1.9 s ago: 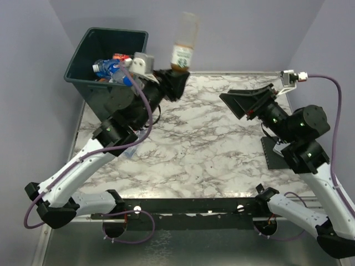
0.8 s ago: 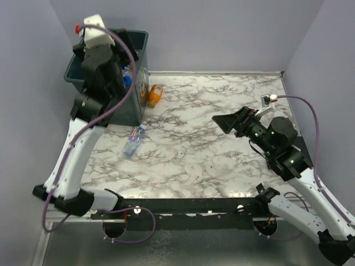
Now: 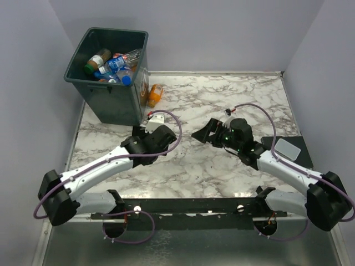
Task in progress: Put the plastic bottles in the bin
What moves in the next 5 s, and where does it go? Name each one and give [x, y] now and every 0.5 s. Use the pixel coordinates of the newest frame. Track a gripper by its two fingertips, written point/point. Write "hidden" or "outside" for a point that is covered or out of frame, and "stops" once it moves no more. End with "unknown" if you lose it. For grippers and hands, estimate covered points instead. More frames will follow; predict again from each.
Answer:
clear water bottle with white cap: hidden [135, 141] [138, 142] [158, 134] [186, 121] [211, 114] [213, 119] [212, 117] [213, 118] [201, 104] [136, 43]
robot's left gripper: [138, 142]/[159, 145] [125, 140]/[144, 141] [132, 140]/[146, 141] [153, 146]/[157, 147] [192, 119]/[195, 119] [217, 117]/[220, 118] [207, 100]/[222, 105] [216, 97]/[227, 101] [213, 104]/[230, 110] [209, 88]/[218, 90] [113, 27]/[125, 23]
robot's right gripper: [193, 135]/[204, 138] [200, 139]/[212, 142] [203, 138]/[214, 141] [206, 132]/[217, 133] [210, 140]/[218, 133] [202, 134]/[206, 129] [205, 135]/[207, 130] [205, 138]/[208, 133] [207, 135]/[210, 130] [208, 135]/[216, 123] [215, 131]/[225, 121]

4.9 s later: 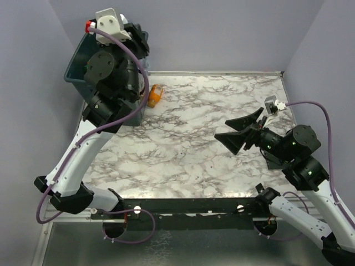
clear water bottle with white cap: [136, 43] hidden hidden [101, 43] [105, 40] [107, 42] stops
small orange bottle: [155, 95] [155, 95] [155, 95] [155, 95] [155, 95] [155, 96] [154, 96] [171, 109] [195, 89] [212, 92] [209, 95]
robot's left gripper: [125, 28]/[137, 25] [85, 40]/[98, 34] [113, 34]/[139, 26] [112, 64]/[138, 56] [118, 69]/[143, 62] [119, 71]/[143, 64] [120, 74]/[143, 67] [117, 73]/[141, 66] [148, 75]/[168, 79] [188, 103]/[200, 115] [197, 107]/[207, 118]
robot's right gripper: [215, 133]/[225, 121] [206, 120]/[218, 117] [184, 102]/[198, 104] [161, 97]/[175, 100] [153, 91]/[166, 96] [150, 94]/[162, 99] [150, 97]/[157, 101] [169, 107]/[176, 111] [196, 85]/[202, 85] [209, 98]/[215, 95] [204, 102]/[209, 100]

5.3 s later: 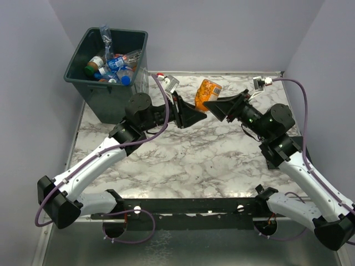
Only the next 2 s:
small orange bottle: [207, 96] [167, 68] [106, 43] [87, 56] [89, 73]
robot's left gripper: [203, 111]/[206, 114] [142, 48]/[151, 48] [97, 51]/[105, 47] [87, 53]/[110, 42] [159, 43]/[187, 40]
robot's right gripper: [204, 103]/[209, 100] [226, 103]/[236, 97] [224, 111]/[238, 107] [225, 112]/[238, 108] [225, 103]/[242, 103]

